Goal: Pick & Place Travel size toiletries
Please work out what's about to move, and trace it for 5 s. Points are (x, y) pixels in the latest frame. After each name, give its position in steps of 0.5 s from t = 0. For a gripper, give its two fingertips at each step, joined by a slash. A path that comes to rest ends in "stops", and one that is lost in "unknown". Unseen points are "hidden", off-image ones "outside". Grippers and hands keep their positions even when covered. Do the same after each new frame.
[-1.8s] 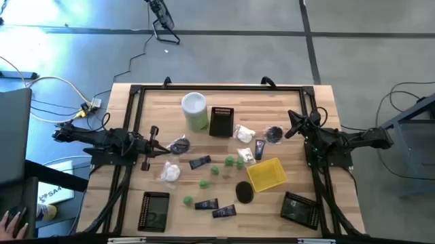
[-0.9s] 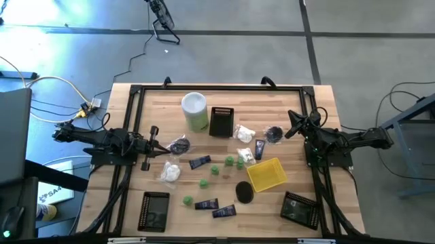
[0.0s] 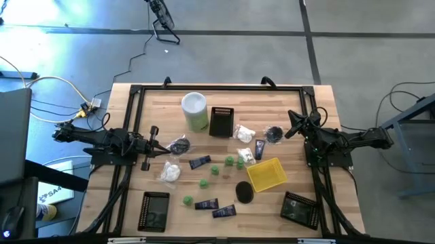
robot's right gripper: (289, 111)/(289, 111) (289, 111)/(289, 111) (289, 111)/(289, 111) (289, 111)/(289, 111) (289, 111)/(289, 111) (287, 112)/(287, 112) (280, 120)/(280, 119) (273, 139)/(273, 139) (273, 143)/(273, 142) (274, 150)/(274, 150) (274, 147)/(274, 147)

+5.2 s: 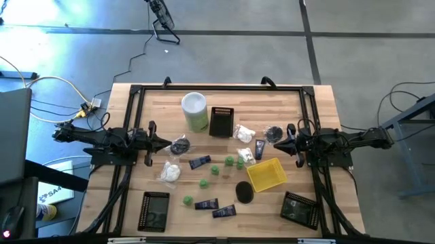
robot's right gripper: (274, 146)/(274, 146) (270, 147)/(270, 147) (266, 148)/(266, 147) (262, 147)/(262, 147) (249, 150)/(249, 150) (248, 157)/(248, 157) (248, 156)/(248, 155) (248, 159)/(248, 149) (245, 162)/(245, 151) (239, 165)/(239, 155) (238, 166)/(238, 156)

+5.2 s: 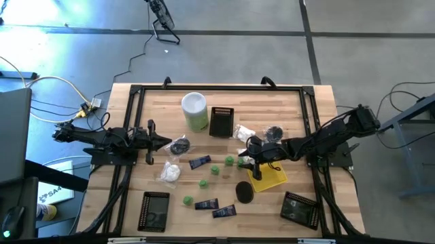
small green bottle: (240, 163) (240, 164) (240, 164) (241, 160) (243, 151) (236, 138) (226, 127) (222, 120) (225, 119) (226, 122) (227, 126)
robot's right gripper: (238, 166)/(238, 157) (238, 164)/(238, 158) (238, 164)/(238, 160) (239, 162)/(239, 158) (245, 153)/(244, 148) (240, 133)/(241, 129) (224, 127)/(225, 123) (220, 119)/(221, 115) (222, 116)/(224, 113) (224, 119)/(225, 116) (223, 120)/(225, 114)

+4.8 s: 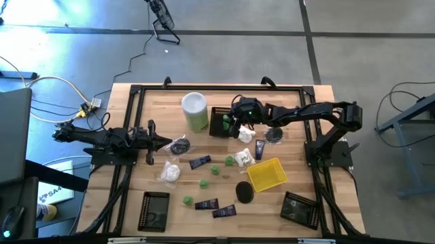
small green bottle: (226, 123) (228, 130) (228, 134) (228, 134) (228, 134) (227, 131) (226, 127) stops
robot's right gripper: (223, 120)/(225, 116) (222, 117)/(226, 109) (222, 122)/(225, 115) (227, 134)/(227, 133) (229, 144)/(229, 144) (229, 136)/(229, 136) (227, 137)/(227, 137) (232, 132)/(232, 132) (241, 129)/(241, 129) (246, 135)/(246, 135) (248, 138)/(248, 138)

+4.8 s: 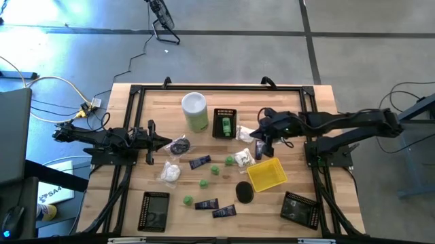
robot's right gripper: (250, 135)/(250, 135) (246, 140)/(246, 140) (244, 143)/(244, 143) (245, 146)/(245, 146) (245, 145)/(245, 145) (245, 145)/(245, 144) (246, 149)/(245, 141) (247, 144)/(250, 134) (248, 140)/(253, 132) stops

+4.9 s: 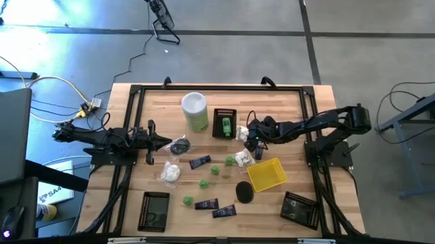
clear bag of white cotton: (245, 134) (247, 131) (248, 127) (249, 123) (250, 136) (261, 155) (278, 176) (296, 196) (301, 202) (303, 207) (304, 215)
robot's right gripper: (248, 136)/(254, 129) (249, 135)/(251, 133) (250, 135)/(250, 135) (254, 125)/(254, 125) (254, 130)/(255, 130) (269, 156)/(269, 156) (285, 182)/(285, 181) (301, 196)/(301, 196) (308, 203)/(308, 203) (308, 205)/(311, 204) (314, 209)/(320, 207)

